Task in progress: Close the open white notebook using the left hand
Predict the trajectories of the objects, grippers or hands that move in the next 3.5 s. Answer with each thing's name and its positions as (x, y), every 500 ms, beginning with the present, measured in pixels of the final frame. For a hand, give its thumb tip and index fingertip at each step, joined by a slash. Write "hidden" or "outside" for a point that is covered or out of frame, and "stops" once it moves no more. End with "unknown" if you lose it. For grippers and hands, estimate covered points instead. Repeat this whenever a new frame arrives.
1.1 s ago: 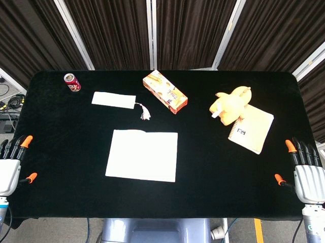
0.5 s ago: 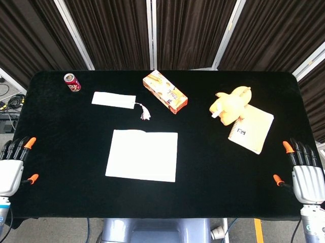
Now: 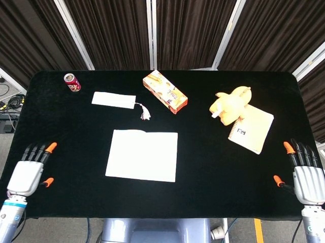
white notebook: (142, 155) (142, 155) (142, 155) (142, 155) (144, 155) (148, 156) (151, 158) (152, 159)
left hand: (52, 179)/(55, 144) (87, 179)/(97, 151) (109, 179)/(120, 154) (115, 177)/(128, 153) (123, 171)/(137, 148) (125, 167)/(139, 146) (124, 165)/(136, 142) (100, 168)/(111, 142)

